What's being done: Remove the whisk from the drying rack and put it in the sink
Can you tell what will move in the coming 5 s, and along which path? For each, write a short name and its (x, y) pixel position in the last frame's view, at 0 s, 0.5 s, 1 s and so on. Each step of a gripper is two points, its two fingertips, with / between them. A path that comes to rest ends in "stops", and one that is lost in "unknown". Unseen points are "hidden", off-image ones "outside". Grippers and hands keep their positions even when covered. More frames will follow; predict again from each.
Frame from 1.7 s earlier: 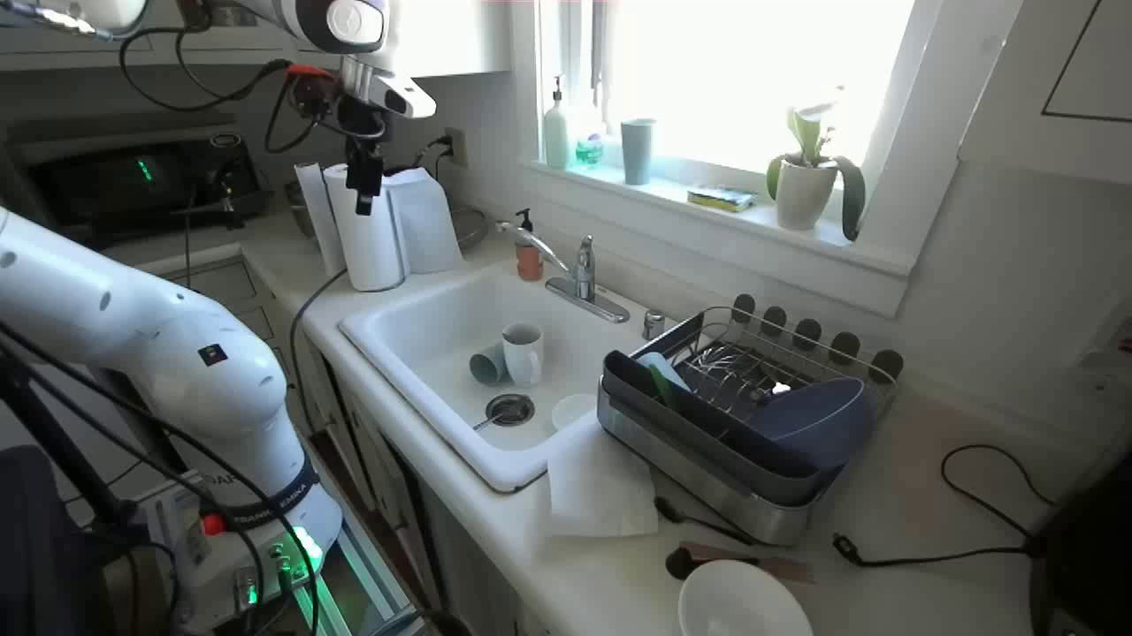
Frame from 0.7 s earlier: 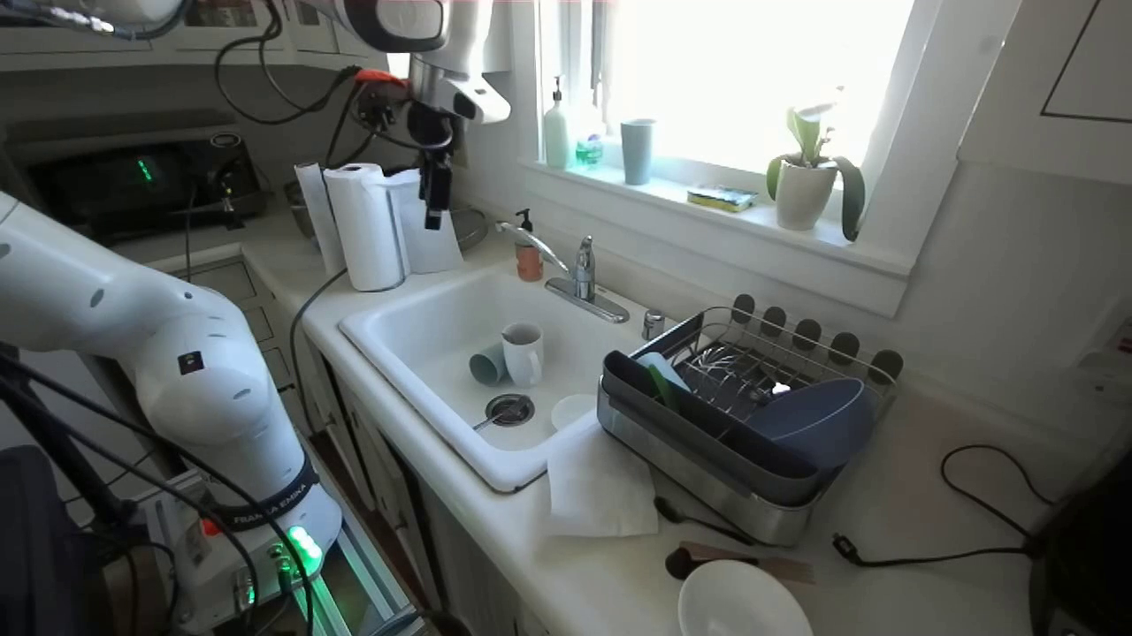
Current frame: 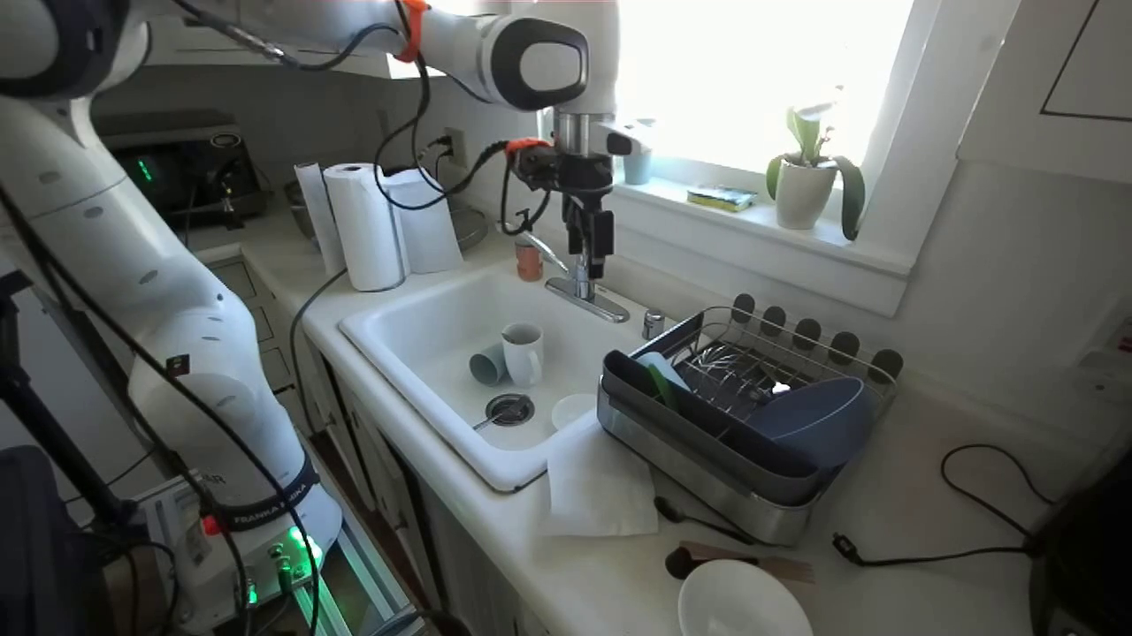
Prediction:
metal wire whisk: (739, 380) (739, 380) (739, 380) (739, 380) (739, 380) (739, 380) (739, 380) (739, 380) (739, 379) (735, 372) (726, 348)
gripper: (595, 278)/(578, 255) (673, 295)/(649, 276) (689, 296)/(664, 277) (720, 320)/(692, 298) (774, 373)/(741, 346) (773, 393)/(740, 365) (767, 400)/(741, 377) (765, 409)/(741, 387) (758, 408)/(744, 395) (754, 400)/(746, 393) (750, 380)/(742, 374)

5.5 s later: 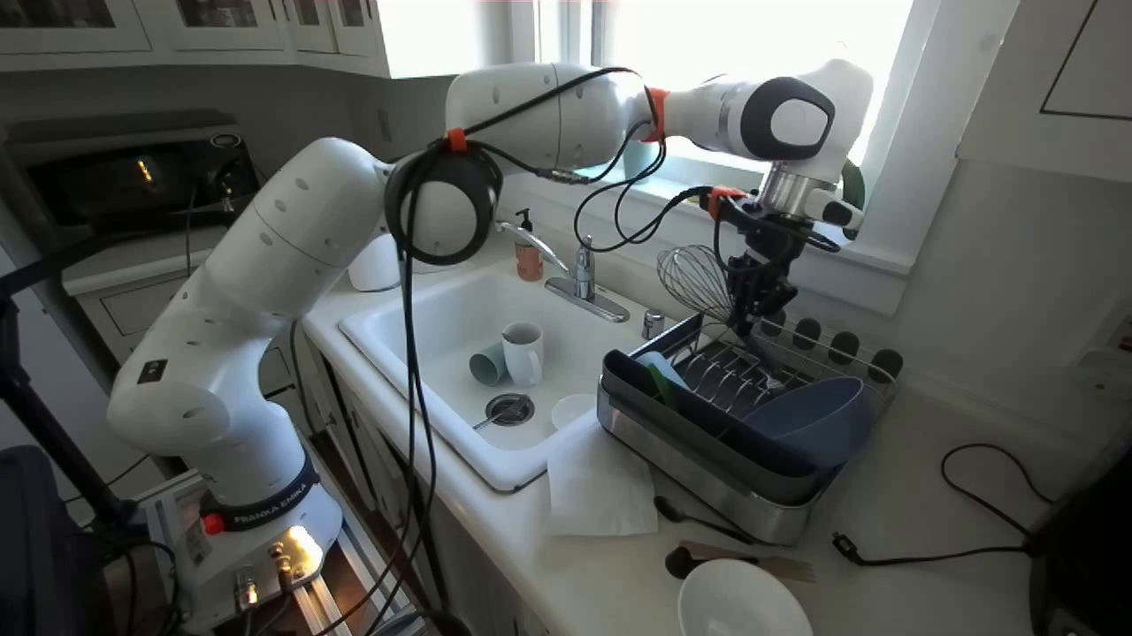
metal wire whisk: (716, 307) (701, 265) (670, 229) (624, 223) (596, 240) (574, 275) (564, 282) (550, 307) (540, 339) (540, 366) (544, 383)
gripper: (741, 336)/(734, 330) (729, 295)/(722, 290) (697, 242)/(691, 239) (647, 236)/(643, 233) (617, 257)/(615, 255) (591, 294)/(591, 291) (585, 294)/(586, 291) (561, 316)/(561, 314) (557, 355)/(558, 353) (562, 379)/(561, 376) (567, 391)/(565, 388)

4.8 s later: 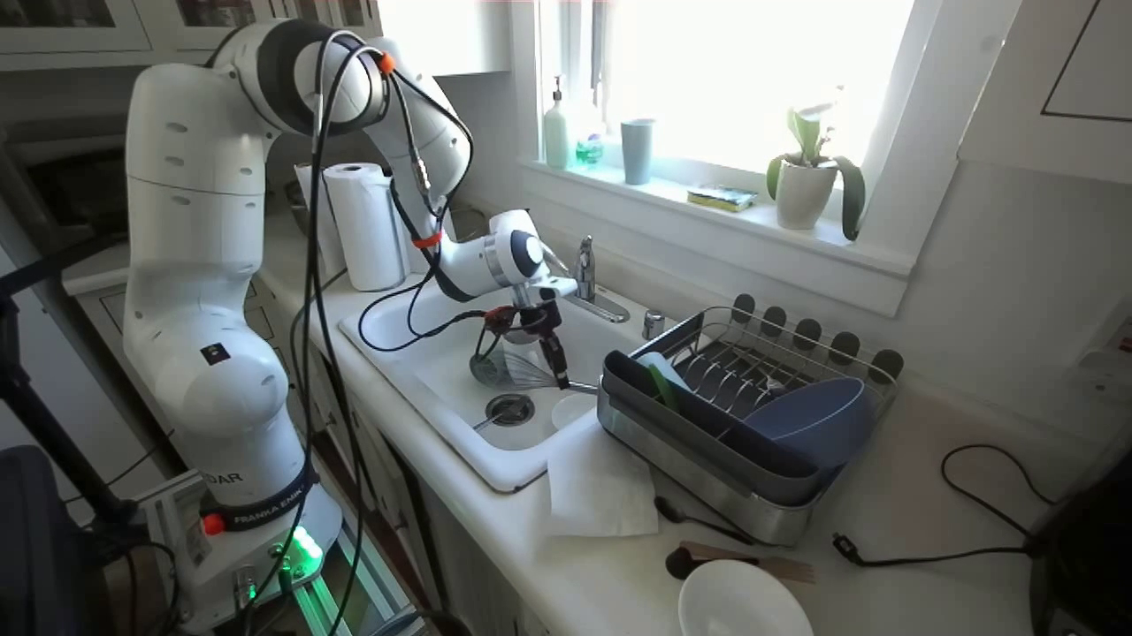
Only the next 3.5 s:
metal wire whisk: (541, 376) (548, 393) (550, 402) (552, 409) (550, 419) (547, 420) (543, 414) (539, 408)
gripper: (565, 386)/(563, 383) (572, 398)/(570, 396) (575, 404)/(572, 402) (575, 408)/(572, 407) (579, 412)/(574, 411) (583, 411)/(571, 407) (587, 392)/(574, 384) (566, 385)/(553, 371)

